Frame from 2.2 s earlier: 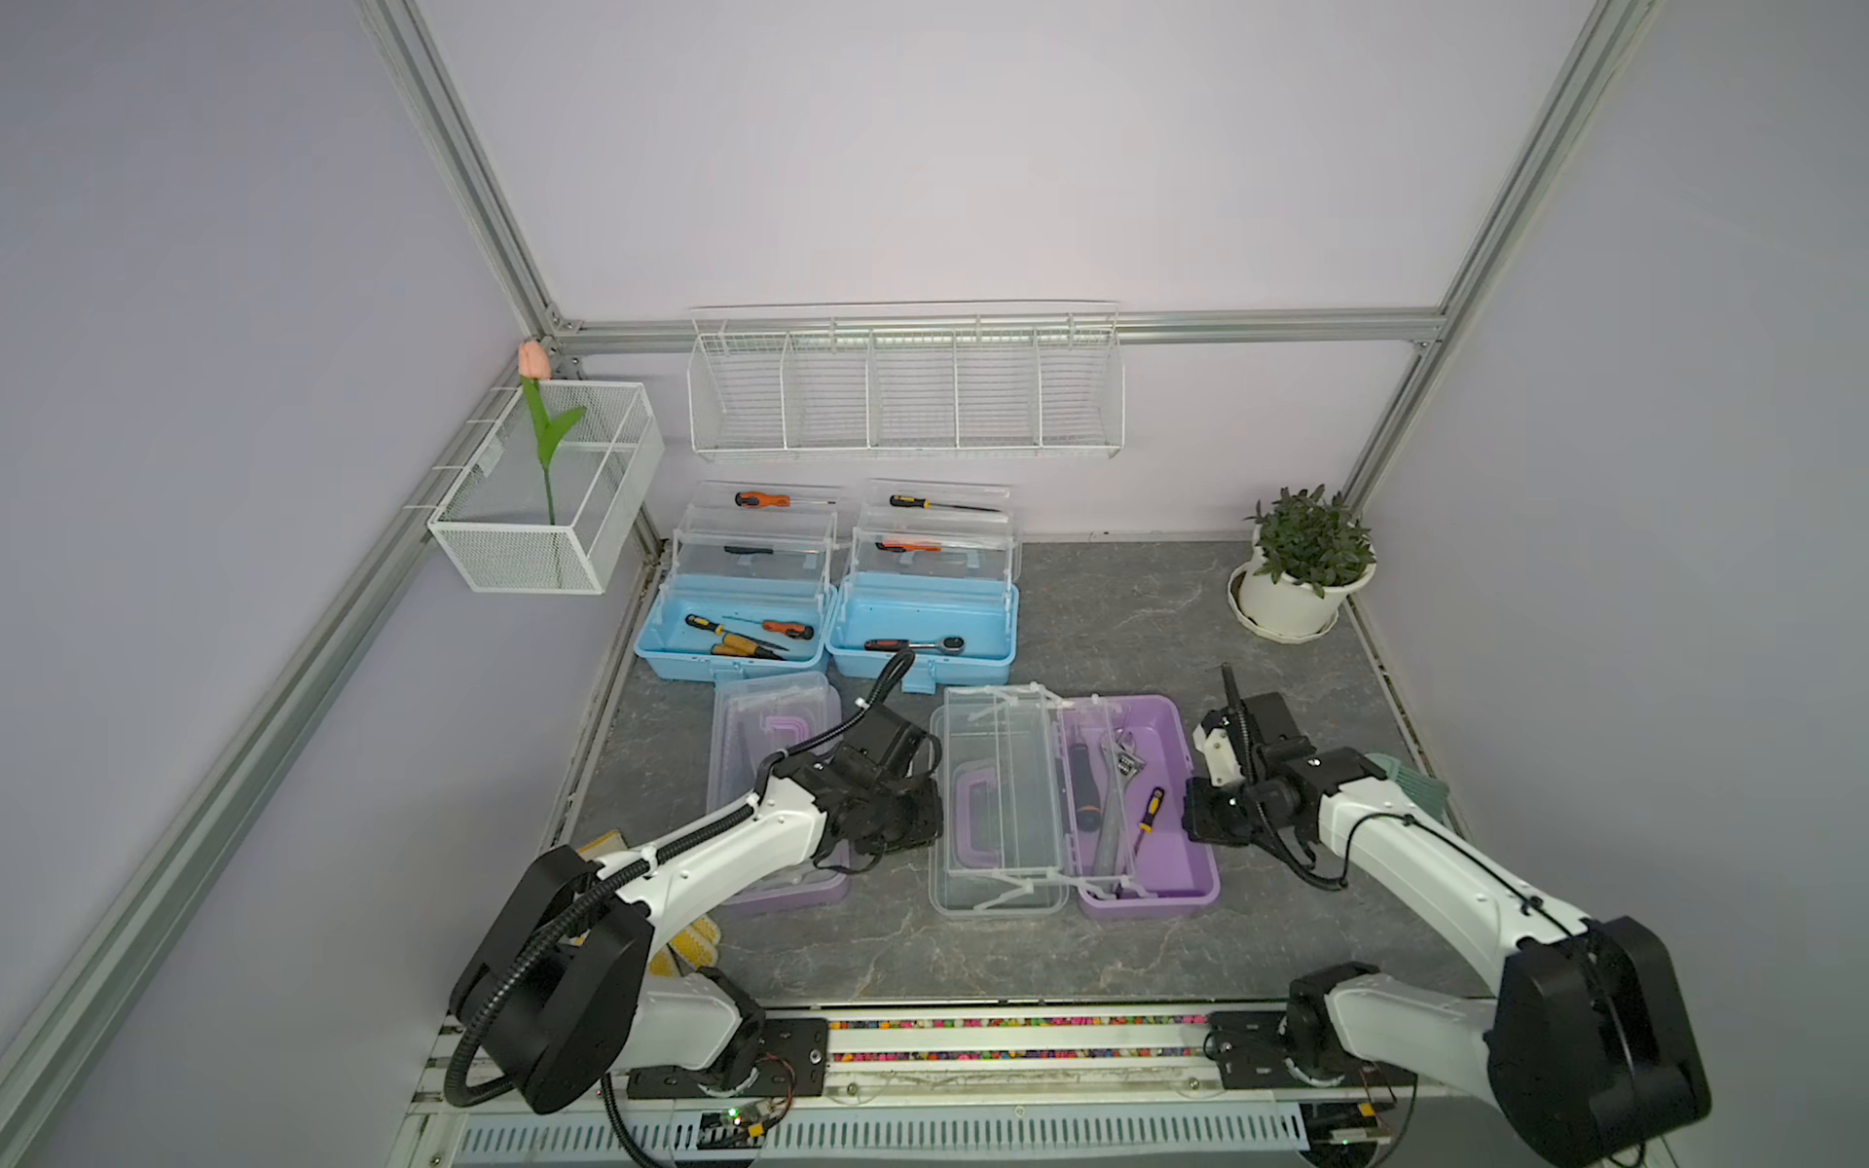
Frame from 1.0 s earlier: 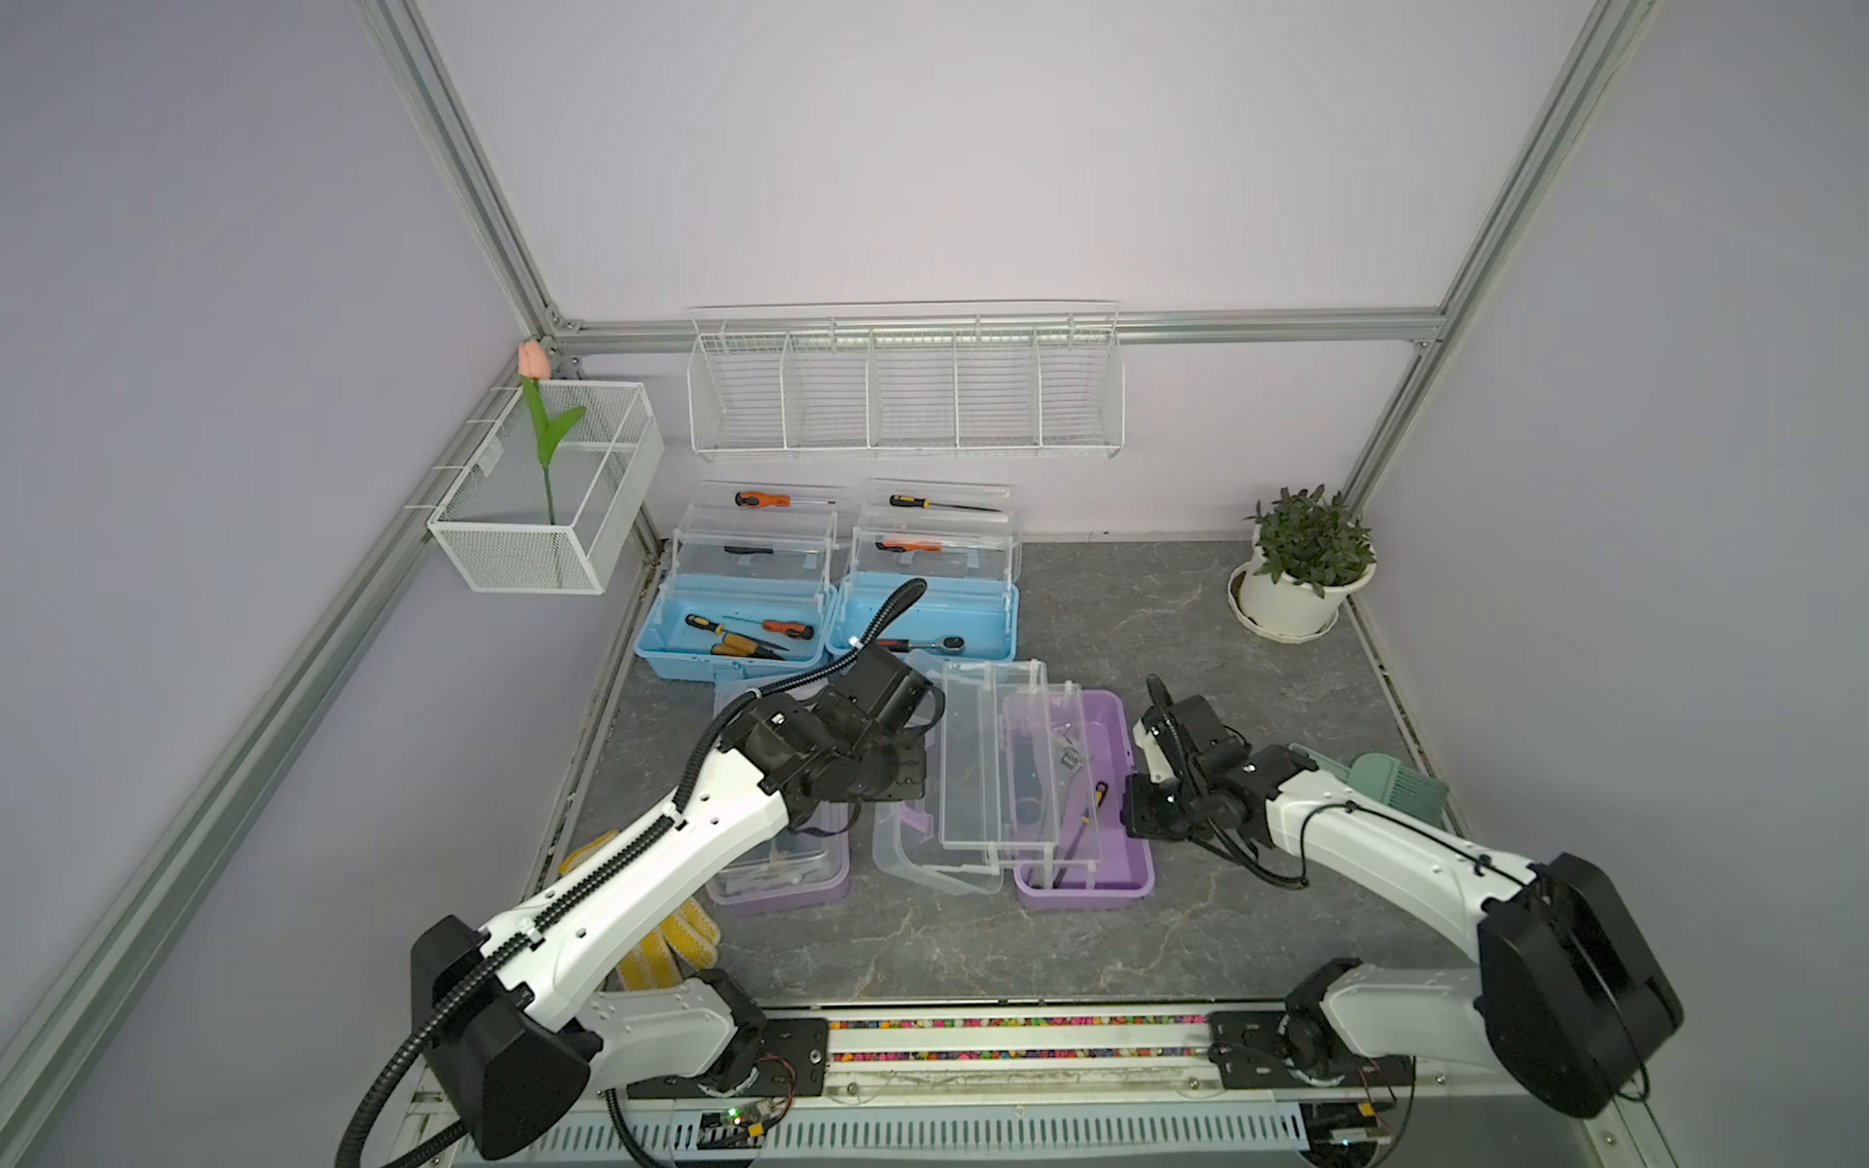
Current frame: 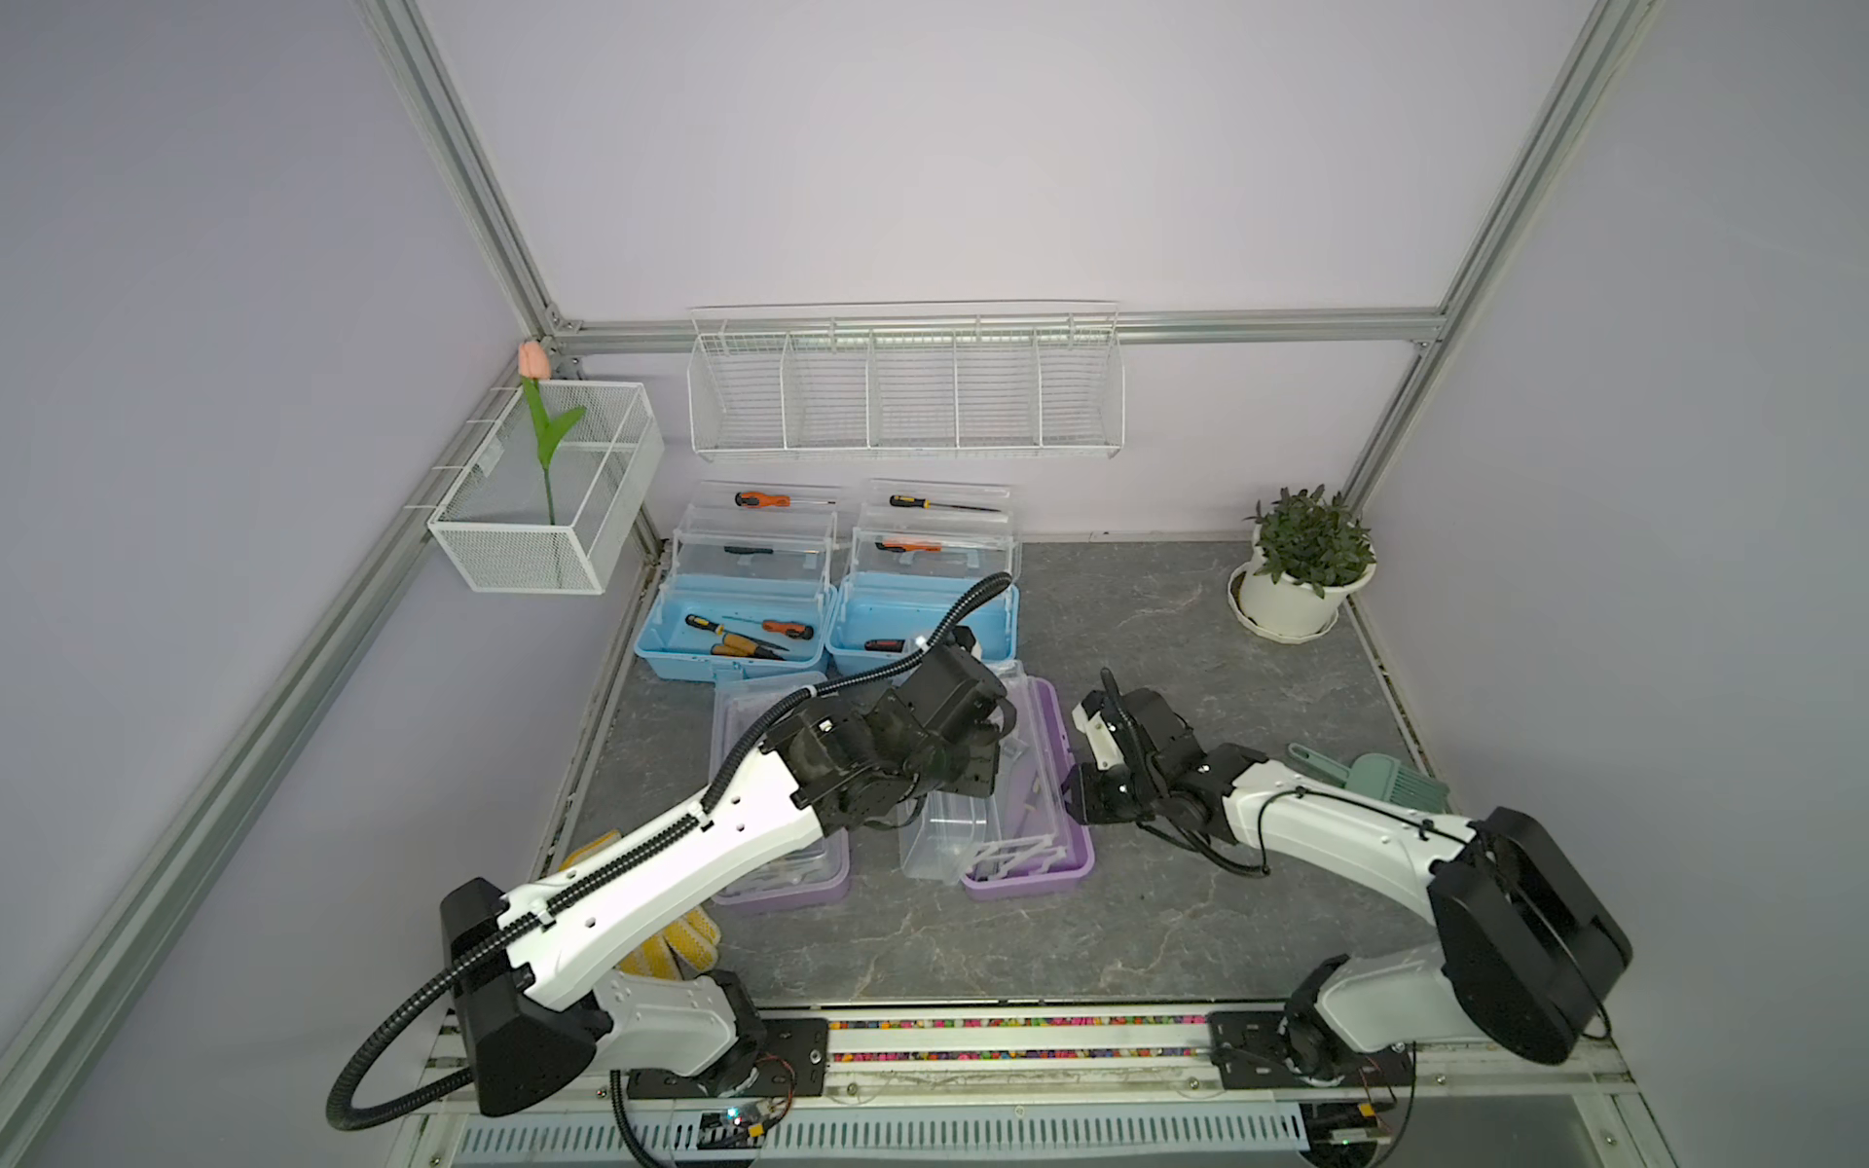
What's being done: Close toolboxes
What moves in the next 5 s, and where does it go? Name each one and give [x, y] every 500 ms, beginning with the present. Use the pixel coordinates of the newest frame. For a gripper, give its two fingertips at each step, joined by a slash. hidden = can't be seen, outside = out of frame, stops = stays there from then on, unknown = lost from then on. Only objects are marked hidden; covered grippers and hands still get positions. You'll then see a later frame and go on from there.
purple toolbox with clear lid: [1002, 783] [1007, 783] [1006, 783] [1005, 783] [1005, 783] [1004, 783] [997, 782] [969, 776] stops
left gripper: [996, 762]/[990, 791] [1025, 757]/[1019, 789] [1046, 751]/[1040, 785] [1064, 744]/[1058, 781] [1045, 752]/[1040, 790] [1027, 763]/[1021, 800] [1015, 763]/[1010, 798] [966, 750]/[966, 785] stops
right gripper: [1063, 785]/[1066, 809] [1092, 766]/[1098, 785] [1107, 767]/[1114, 788] [1117, 774]/[1128, 799] [1104, 759]/[1121, 787] [1091, 754]/[1112, 783] [1084, 759]/[1104, 783] [1066, 773]/[1083, 788] [1041, 767]/[1056, 786] stops

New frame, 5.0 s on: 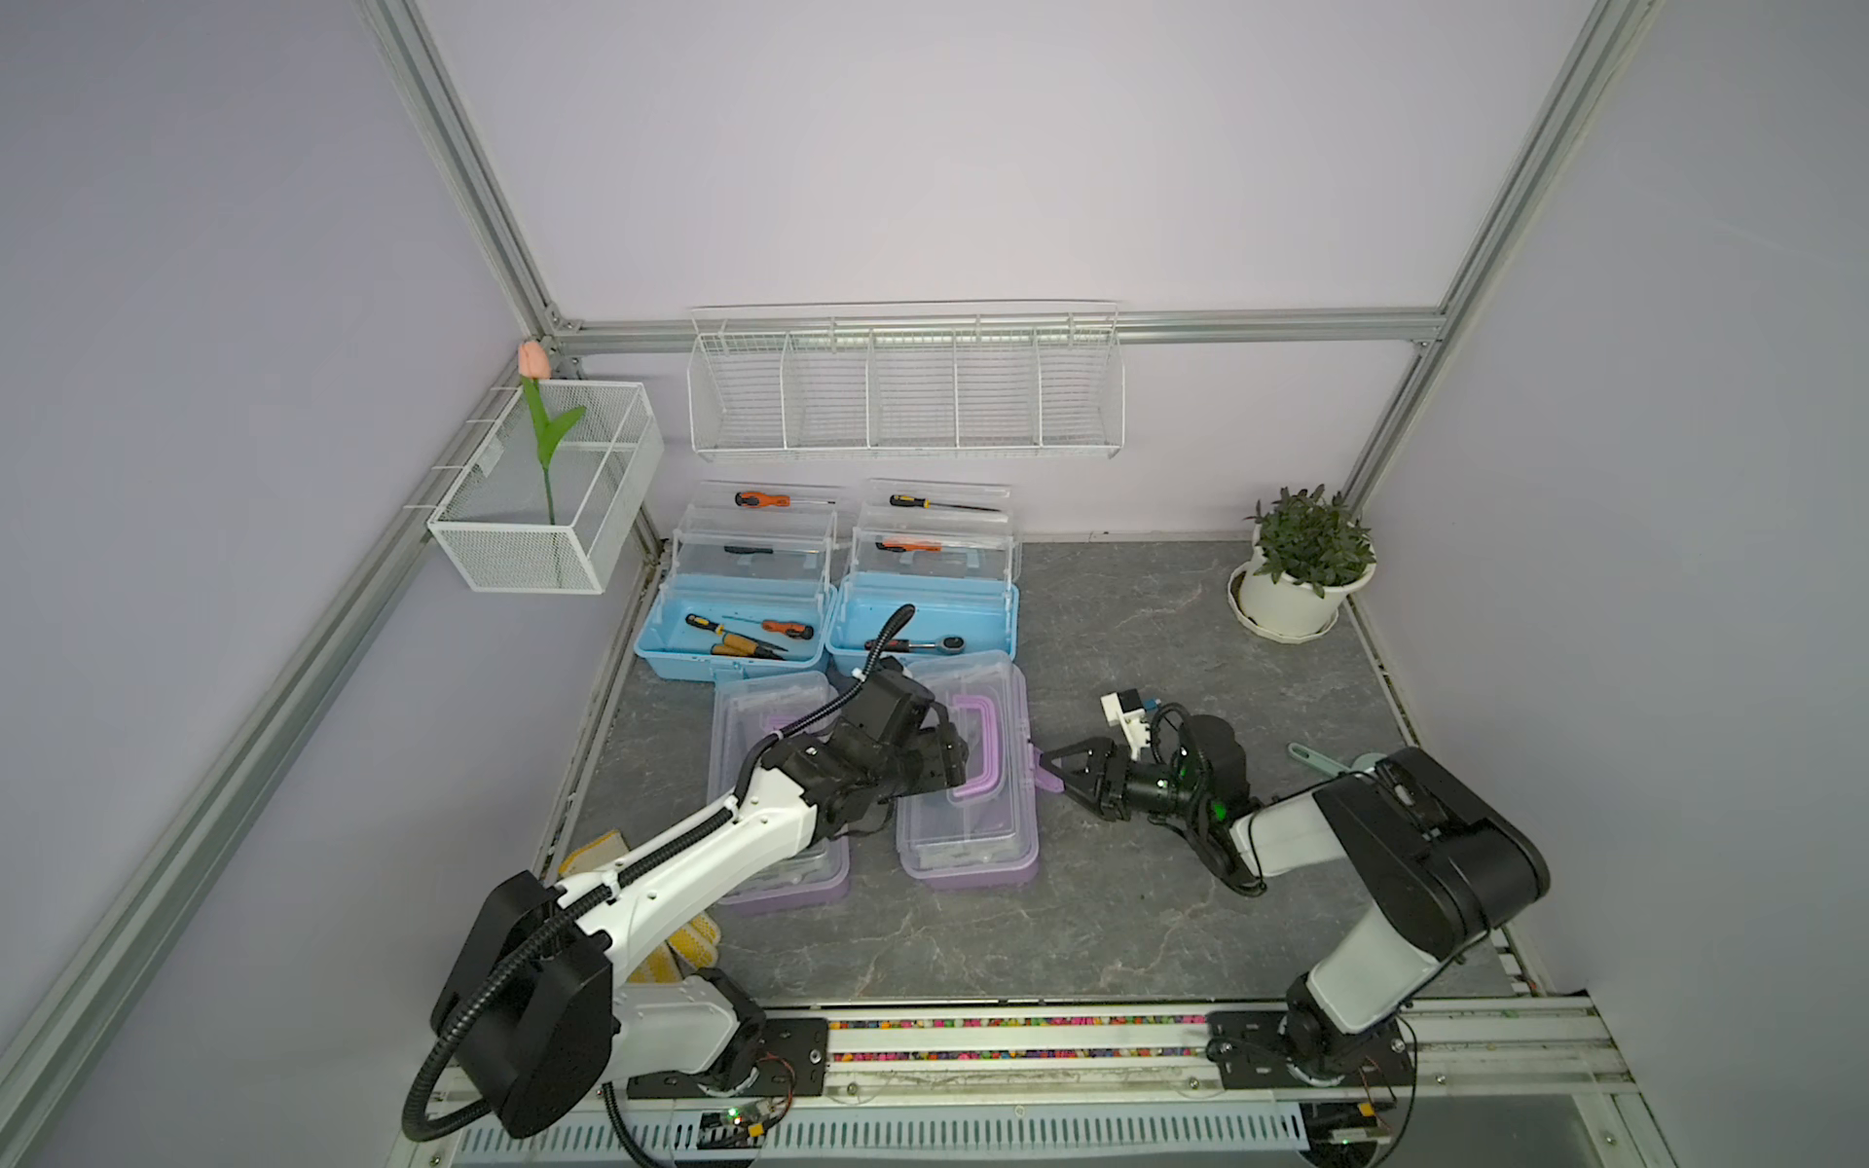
left gripper: [964, 748]/[964, 783] [975, 745]/[975, 783] [985, 745]/[982, 783] [990, 748]/[987, 783] stops

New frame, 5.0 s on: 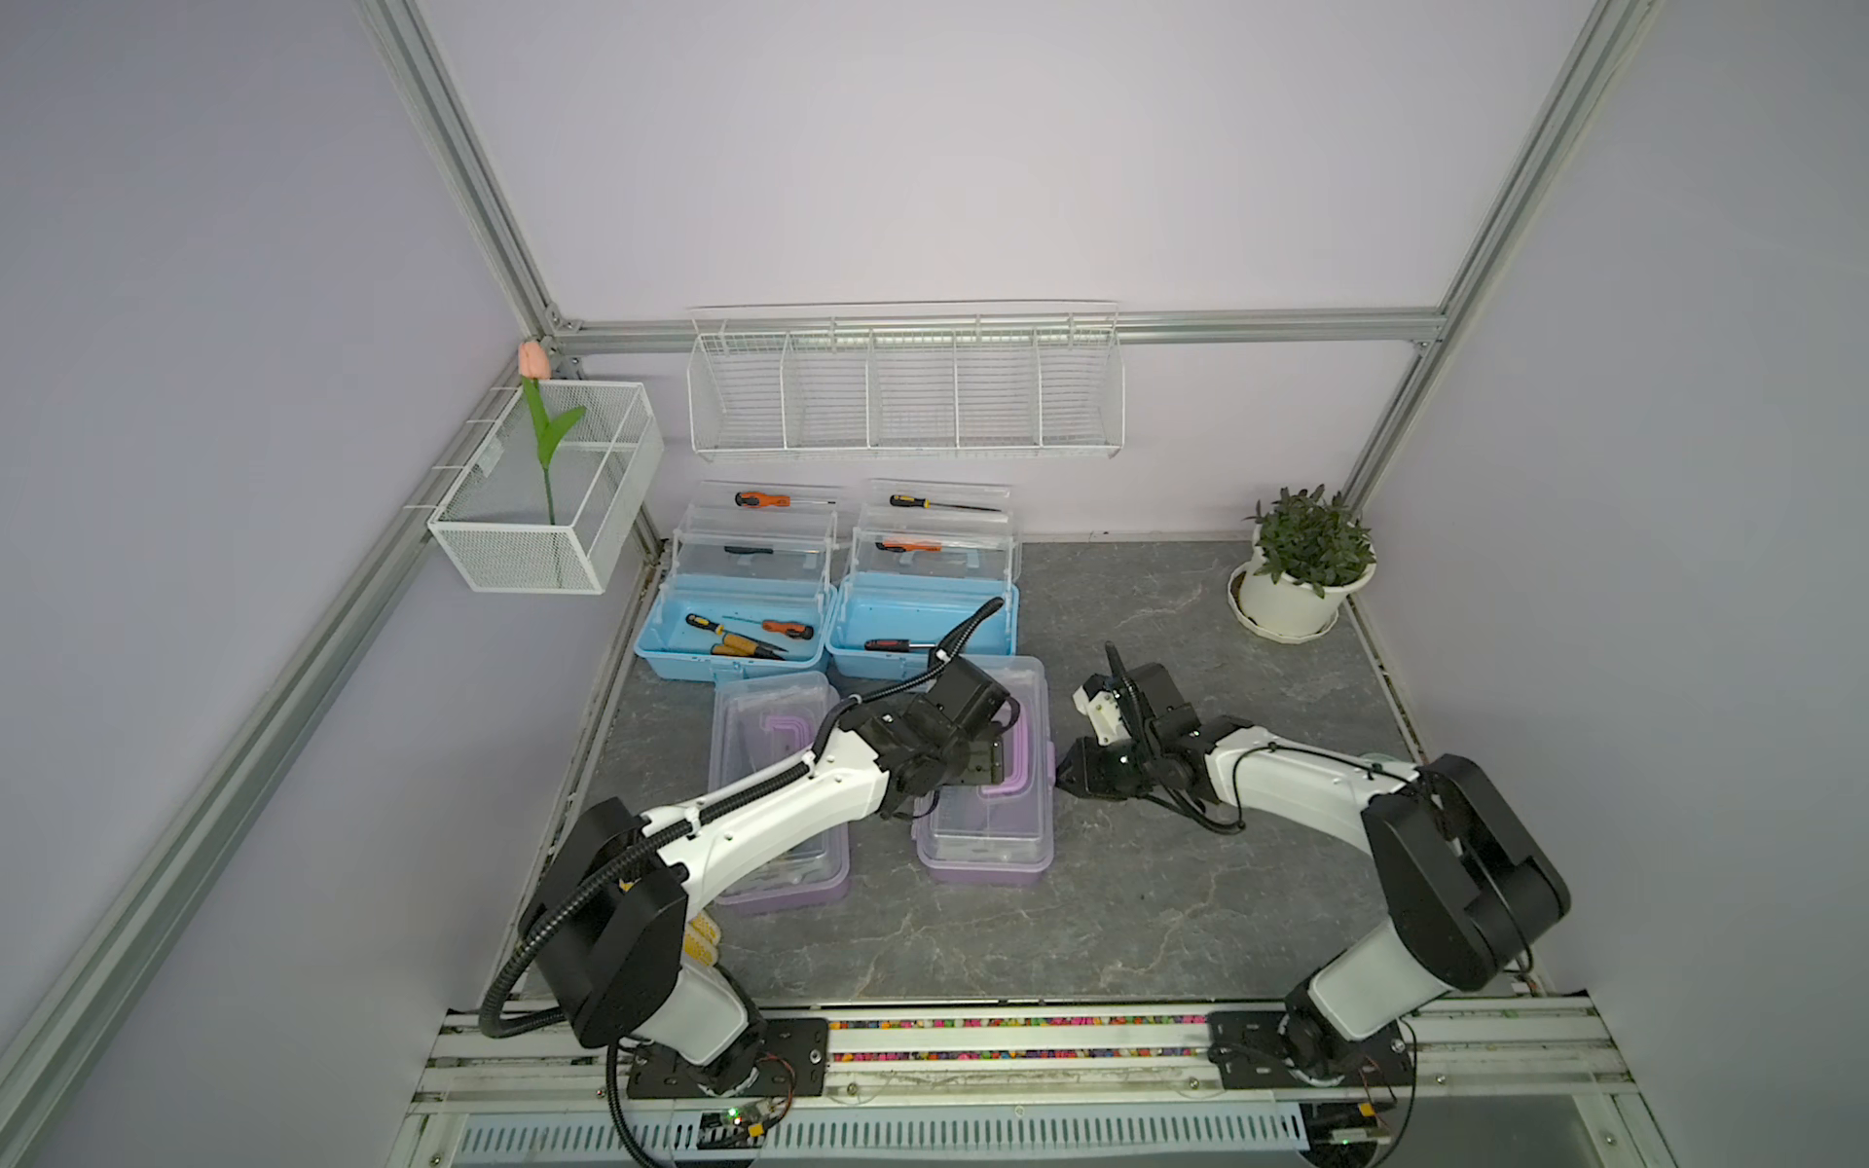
purple toolbox with clear lid: [987, 771] [996, 774] [996, 774] [1000, 774] [1008, 774] [1093, 748] [1166, 667] [1185, 602] [1180, 587] stops
left gripper: [1005, 748]/[1002, 783] [1031, 739]/[1025, 780] [933, 712]/[929, 757] [889, 705]/[886, 752] [882, 712]/[879, 759] [871, 721]/[870, 766] [856, 732]/[856, 776] [832, 730]/[836, 776] [794, 715]/[803, 756] [789, 721]/[797, 758] [804, 736]/[811, 772]
right gripper: [1054, 771]/[1060, 783] [1089, 733]/[1098, 762] [1039, 733]/[1046, 762] [1020, 733]/[1026, 762] [1022, 733]/[1028, 762] [1114, 704]/[1118, 731] [1189, 623]/[1192, 647] [1202, 562]/[1203, 585] [1197, 564]/[1200, 596] [1172, 688]/[1184, 718] [1166, 714]/[1184, 746]

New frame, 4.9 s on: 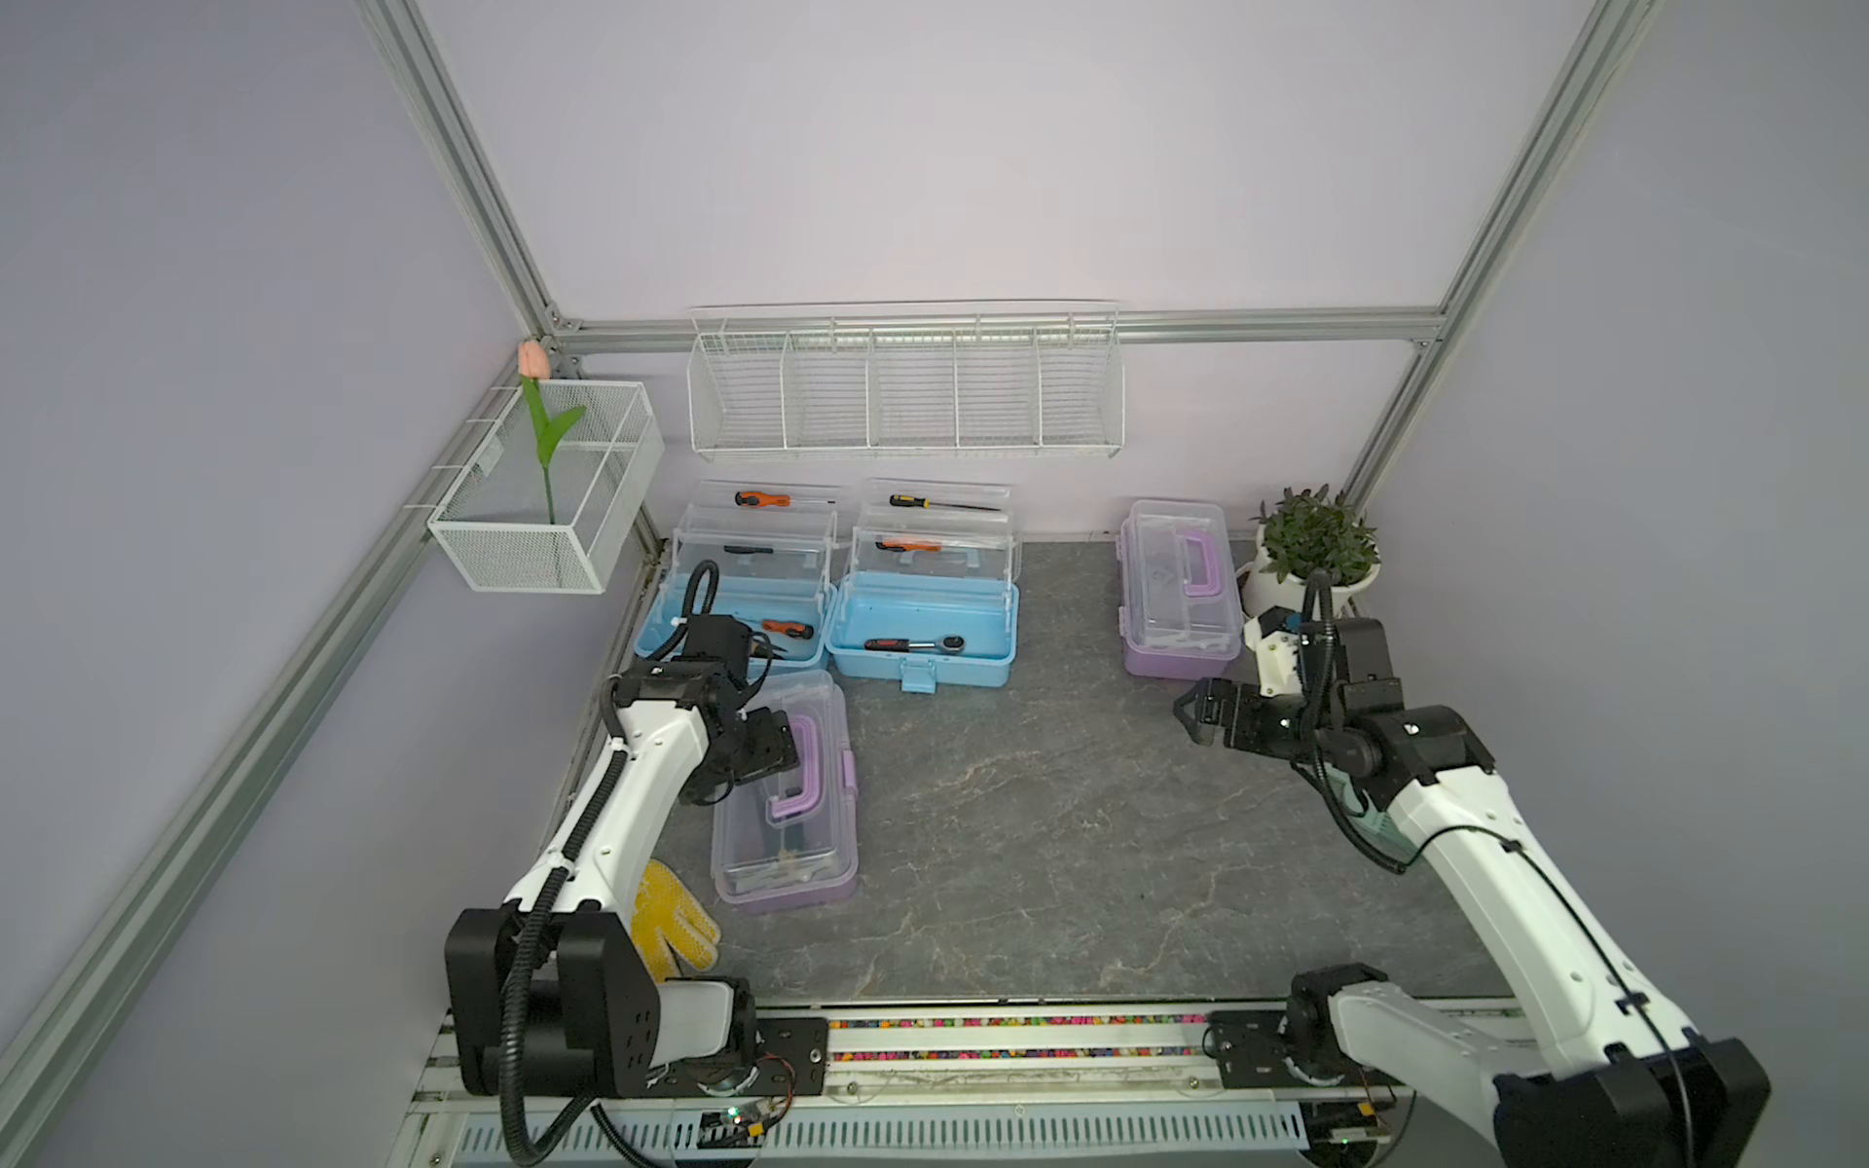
purple toolbox with clear lid: [786, 791] [859, 800] [1025, 791] [1053, 798] [1081, 805] [1091, 785] [1102, 747] [1095, 727] [1076, 698] [1057, 638] [1078, 589]
blue toolbox with clear lid: [926, 596] [926, 596] [926, 596] [926, 596] [926, 596] [926, 596] [926, 596] [926, 621] [909, 677] [894, 704] [894, 704]
left gripper: [789, 730]/[797, 765] [864, 762]/[867, 800] [1040, 759]/[1037, 794] [1004, 694]/[1002, 732] [968, 629]/[968, 669] [968, 621]/[965, 650] [958, 629]/[955, 651] [946, 666]/[940, 686] [915, 728]/[912, 751] [898, 754]/[897, 780] [929, 760]/[926, 786]
right gripper: [1174, 707]/[1191, 739] [1136, 742]/[1154, 777] [1086, 794]/[1098, 829] [1100, 789]/[1107, 821] [1113, 784]/[1117, 813] [1118, 748]/[1121, 777] [1128, 704]/[1131, 733] [1119, 683]/[1121, 712] [1099, 655]/[1102, 682] [1078, 594]/[1081, 620] [1105, 548]/[1106, 572]

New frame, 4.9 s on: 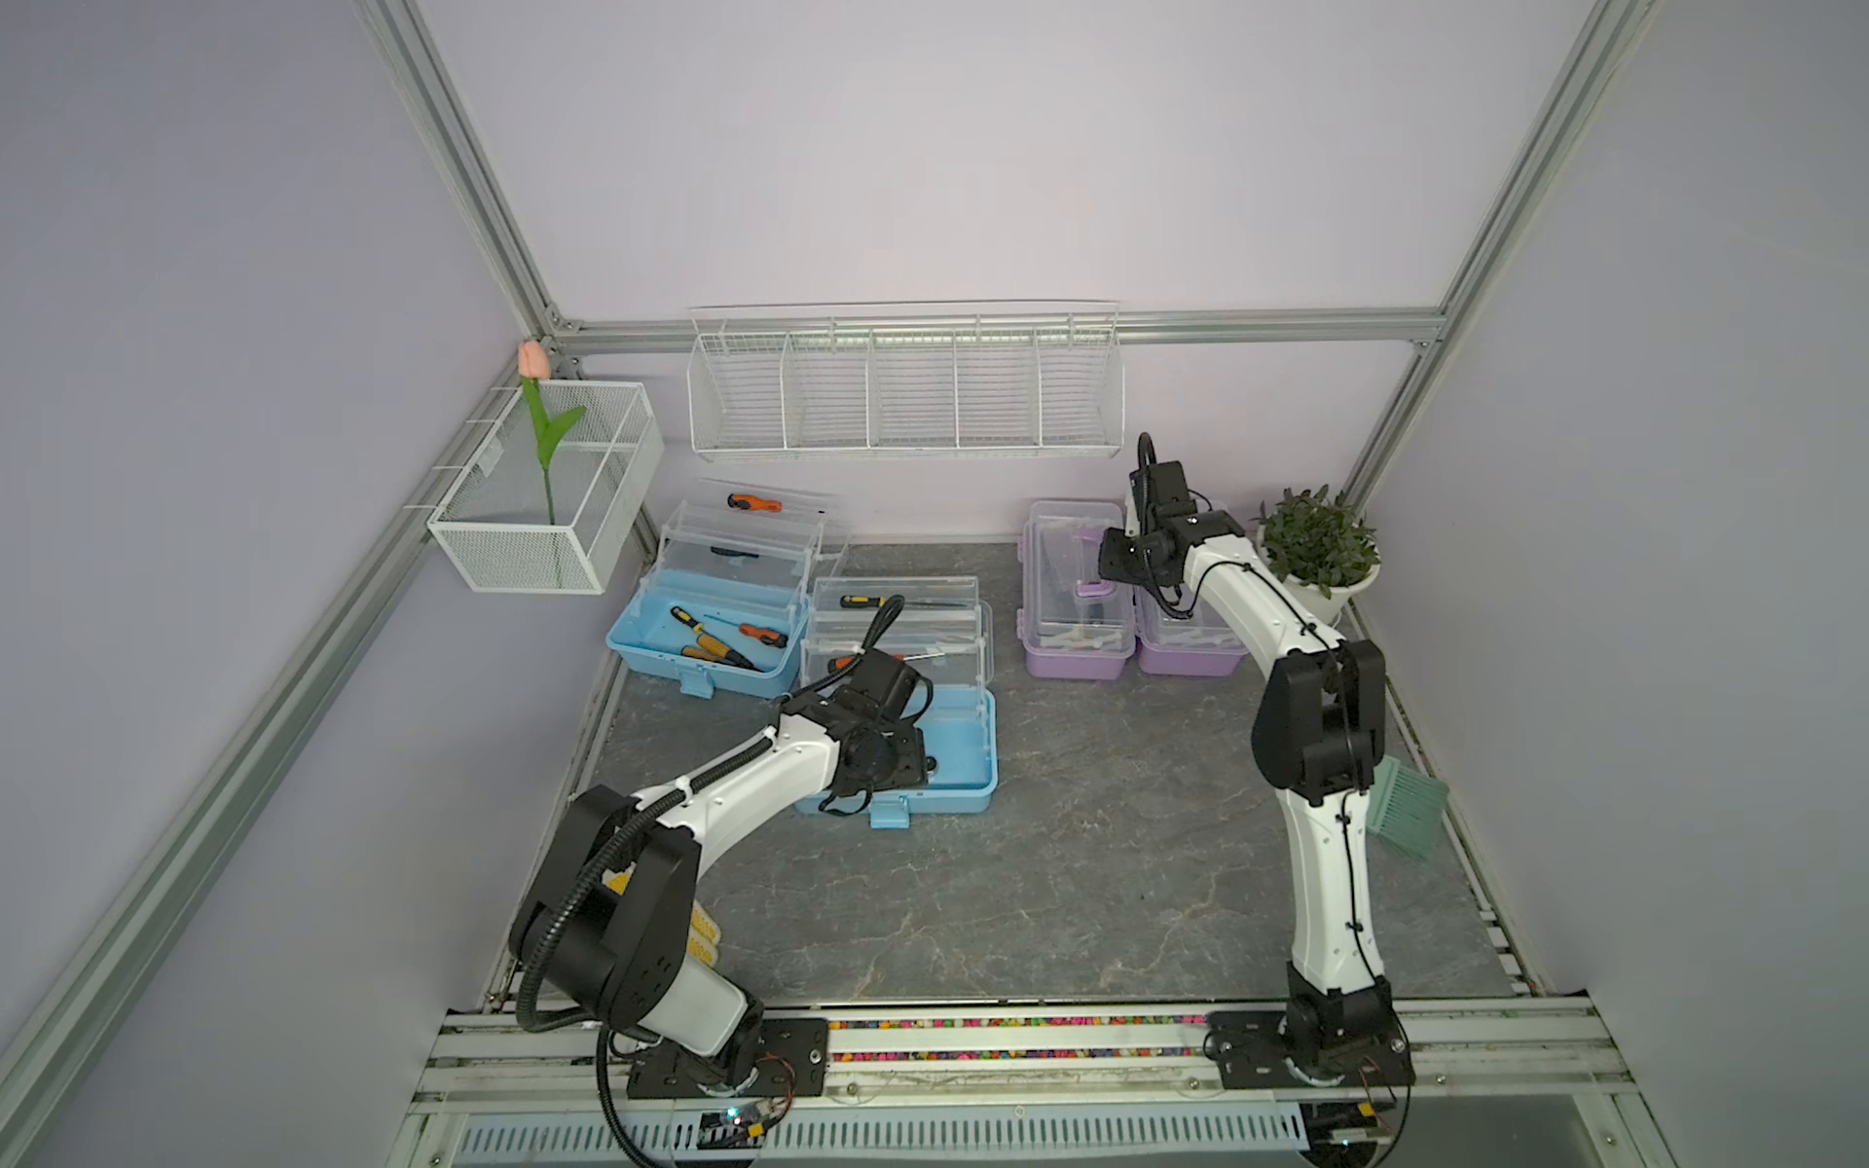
blue toolbox with clear lid: [894, 704] [897, 707] [952, 730] [992, 748] [989, 748] [987, 750] [991, 781] [1038, 805] [1051, 809] [1051, 809] [1035, 807]
left gripper: [926, 759]/[923, 785] [952, 762]/[949, 791] [1060, 762]/[1054, 788] [1109, 762]/[1102, 787] [998, 760]/[996, 794] [892, 759]/[898, 803] [867, 755]/[875, 799] [868, 774]/[874, 815] [899, 802]/[903, 835] [916, 823]/[916, 850] [908, 819]/[908, 846]
right gripper: [1101, 549]/[1101, 572] [1133, 540]/[1136, 569] [1160, 688]/[1170, 718] [1167, 795]/[1180, 823] [1119, 785]/[1125, 812] [1085, 775]/[1085, 801] [1110, 750]/[1112, 776] [1134, 719]/[1137, 745] stops

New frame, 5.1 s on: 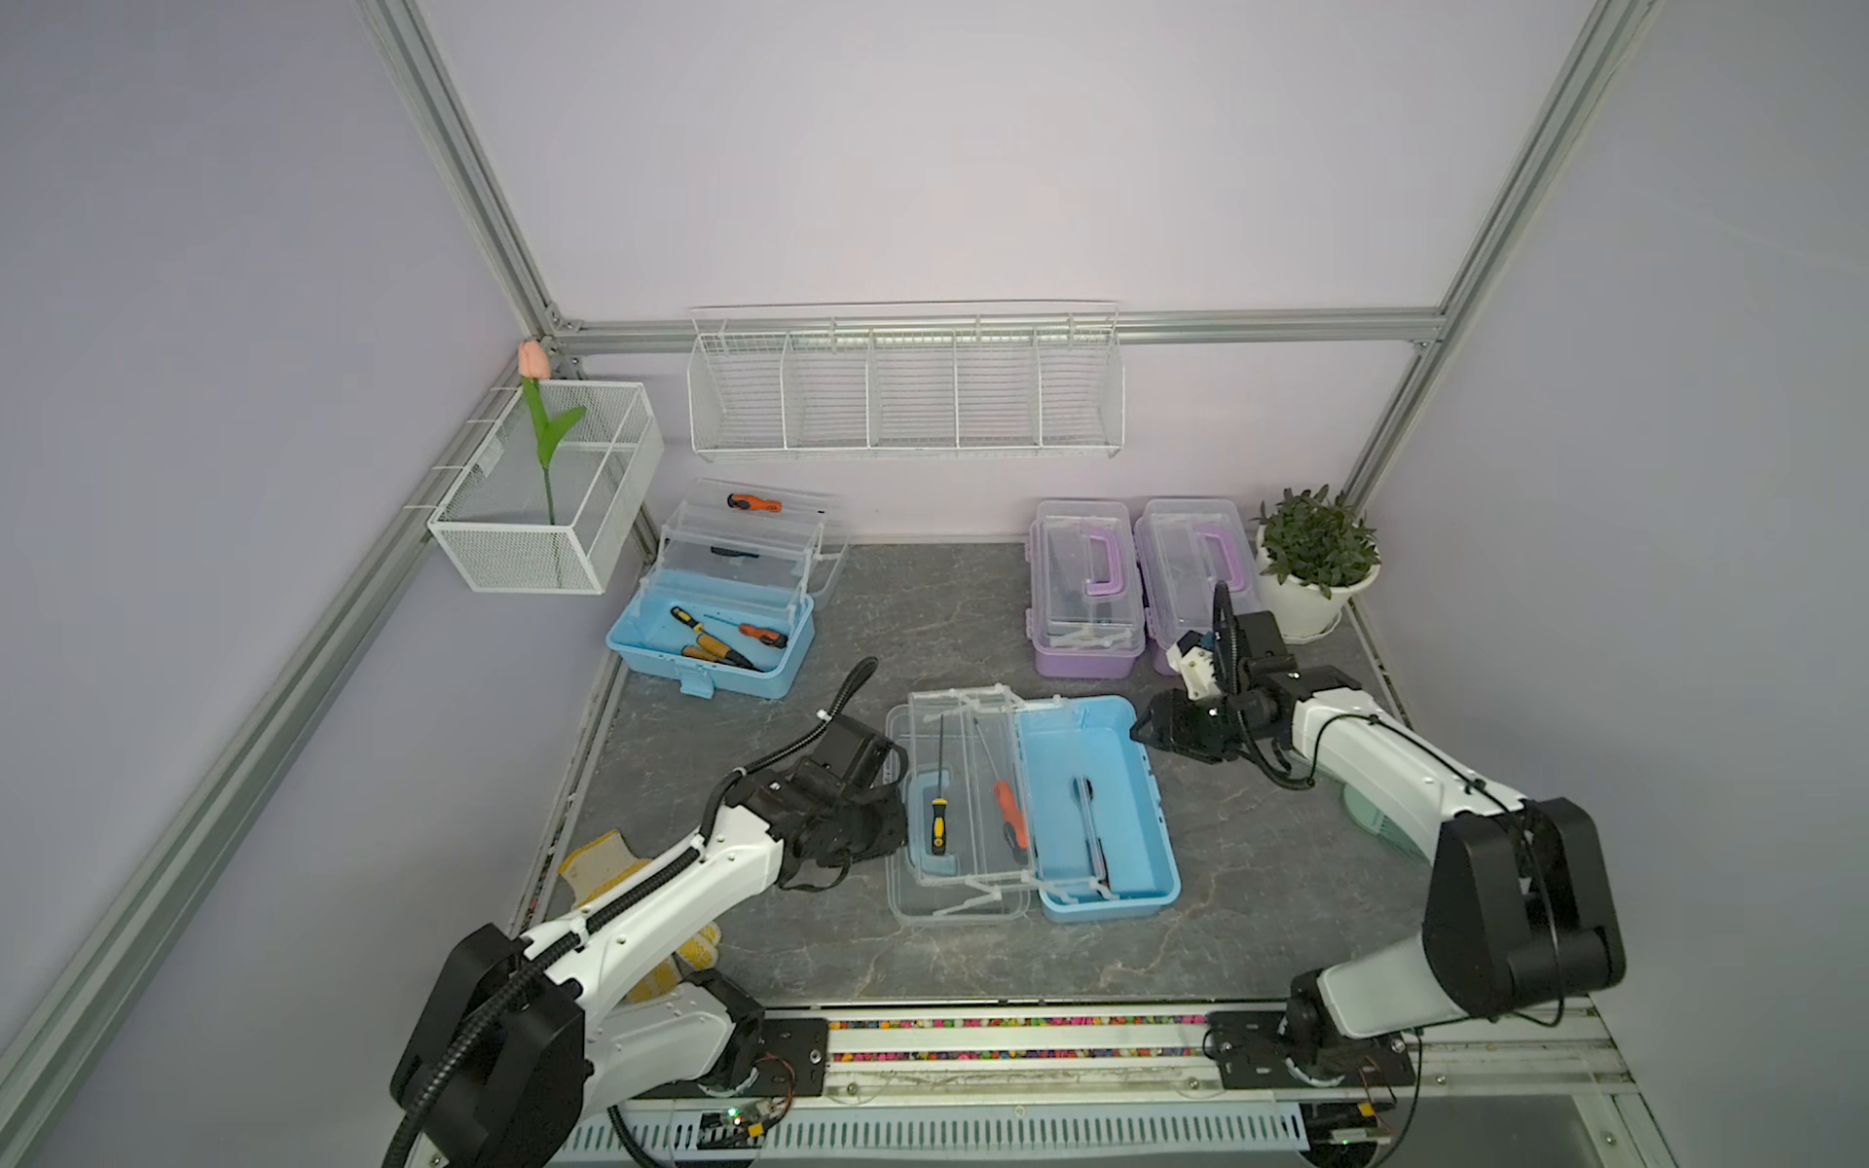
blue toolbox with clear lid: [1031, 806] [1005, 803] [983, 807] [969, 805] [967, 796] [971, 791] [980, 791] [984, 794] [980, 805] stops
left gripper: [905, 818]/[905, 844] [891, 788]/[891, 821] [882, 787]/[878, 821] [903, 775]/[895, 809] [971, 750]/[957, 780] [1022, 751]/[1004, 781] [1053, 784]/[1036, 816] [1083, 791]/[1065, 826] [1095, 796]/[1078, 835] [1074, 785]/[1058, 823] [1025, 777]/[1013, 815]
right gripper: [1133, 724]/[1139, 739] [1101, 748]/[1110, 759] [1088, 755]/[1097, 766] [1073, 759]/[1082, 771] [1055, 759]/[1064, 773] [1050, 759]/[1059, 774] [1059, 759]/[1068, 774] [1083, 764]/[1092, 779] [1113, 772]/[1126, 789] [1121, 781]/[1138, 799] [1121, 791]/[1142, 812]

